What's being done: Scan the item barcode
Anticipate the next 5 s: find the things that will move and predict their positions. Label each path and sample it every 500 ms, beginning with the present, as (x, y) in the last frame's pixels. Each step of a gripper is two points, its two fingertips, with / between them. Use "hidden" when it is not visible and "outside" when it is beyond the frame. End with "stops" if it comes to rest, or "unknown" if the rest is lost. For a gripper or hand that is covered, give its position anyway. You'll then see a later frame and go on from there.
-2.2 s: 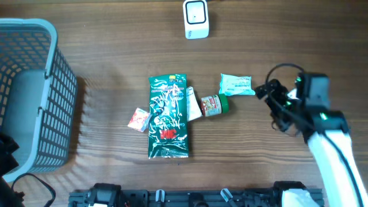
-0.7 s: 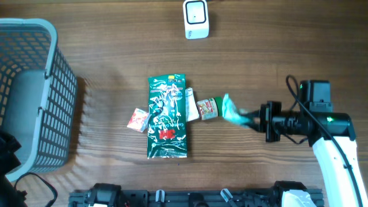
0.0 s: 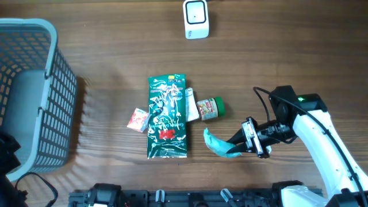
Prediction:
small teal wipes packet: (220, 145) (221, 124) (217, 31) (198, 6) (268, 17) (326, 52) (351, 94) stops
robot's left gripper: outside outside outside outside outside outside outside outside/(29, 140) (54, 128)/(82, 116) (63, 137)/(91, 123) (63, 137)/(92, 123)
robot's right gripper: (225, 148)/(226, 150) (226, 125)/(227, 127) (220, 33)/(221, 35) (205, 10)/(205, 12) (217, 30)/(218, 32) outside (362, 81)/(364, 104) (329, 49)/(337, 81) (222, 87)/(239, 113) (212, 98)/(226, 121) (218, 97)/(228, 118)

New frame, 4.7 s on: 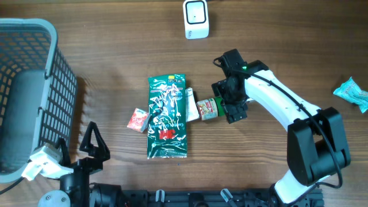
small jar with green lid: (210, 108) (212, 110) (217, 106) (233, 91) (228, 98) (227, 99) (227, 99) (222, 98) stops
robot's left gripper: (63, 137)/(92, 123) (63, 137)/(92, 123) (67, 142)/(95, 128) (73, 155)/(102, 140) stops
robot's right gripper: (217, 96)/(228, 120) (219, 100)/(227, 118) (226, 95)/(235, 109) (235, 78)/(249, 89) (226, 76)/(253, 89) (221, 83)/(227, 110) (222, 92)/(226, 109) (213, 100)/(230, 101) (208, 95)/(234, 100) (212, 95)/(228, 106) (214, 90)/(229, 105)

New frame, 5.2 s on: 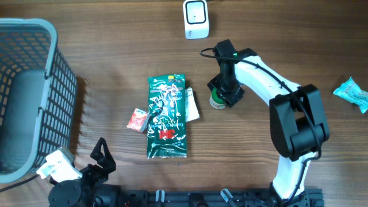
small jar with green lid: (219, 98) (217, 104) hidden hidden hidden hidden (323, 65) (327, 77) (331, 87) stops
robot's right gripper: (214, 93)/(226, 105) (205, 109)/(219, 121) (202, 47)/(215, 57) (196, 3)/(214, 7) outside (253, 17)/(272, 23) (329, 71)/(341, 85) (346, 55)/(365, 78) (226, 37)/(251, 49) (179, 99)/(201, 104) (165, 99)/(187, 104)

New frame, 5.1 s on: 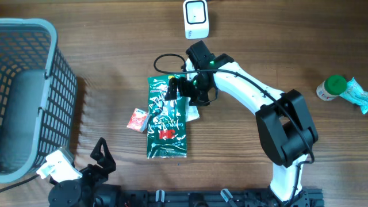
green 3M gloves package: (167, 116) (154, 121) (127, 131) (175, 101) (178, 107) (190, 105) (200, 106) (183, 97) (177, 60) (169, 34) (176, 34)
small red tissue pack: (139, 120) (126, 124) (95, 134) stops
robot's right gripper: (166, 99)/(188, 104) (157, 109)/(169, 112) (137, 127)/(139, 127) (183, 98)/(184, 98) (204, 103)/(204, 104) (209, 104)/(209, 105) (213, 107)/(213, 108) (197, 97)/(197, 97) (195, 44)/(195, 44) (173, 30)/(173, 30) (186, 34)/(186, 35)

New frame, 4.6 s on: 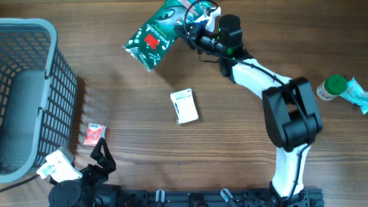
green 3M gloves package: (167, 30) (178, 35) (201, 58) (292, 94) (328, 119) (329, 125) stops
robot's right gripper: (177, 28)/(177, 28) (185, 34)/(185, 34) (205, 48)/(205, 48) (327, 92)/(328, 92) (339, 73)/(347, 103) (232, 73)/(254, 81) (175, 110)/(201, 104) (168, 119)/(193, 113) (172, 116)/(193, 115) (204, 94)/(212, 88) (194, 41)/(199, 36)

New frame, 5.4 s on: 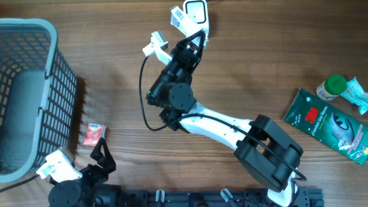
small white packet: (188, 25) (182, 41) (176, 58) (180, 45) (190, 14) (192, 14) (289, 54) (310, 62) stops
robot's left gripper: (73, 155)/(102, 140) (73, 155)/(102, 140) (73, 155)/(102, 140) (73, 155)/(102, 140) (73, 155)/(102, 140) (73, 155)/(102, 140) (73, 155)/(102, 140) (73, 155)/(102, 140) (73, 155)/(102, 140) (73, 155)/(102, 140) (77, 143)/(103, 130)
robot's right gripper: (200, 39)/(203, 32) (193, 49)/(196, 43) (183, 76)/(192, 70) (175, 40)/(182, 40) (179, 23)/(180, 27) (188, 24)/(191, 27) (289, 54)/(299, 59) (233, 46)/(255, 55) (115, 105)/(129, 94) (145, 96)/(146, 96) (267, 82)/(267, 82)

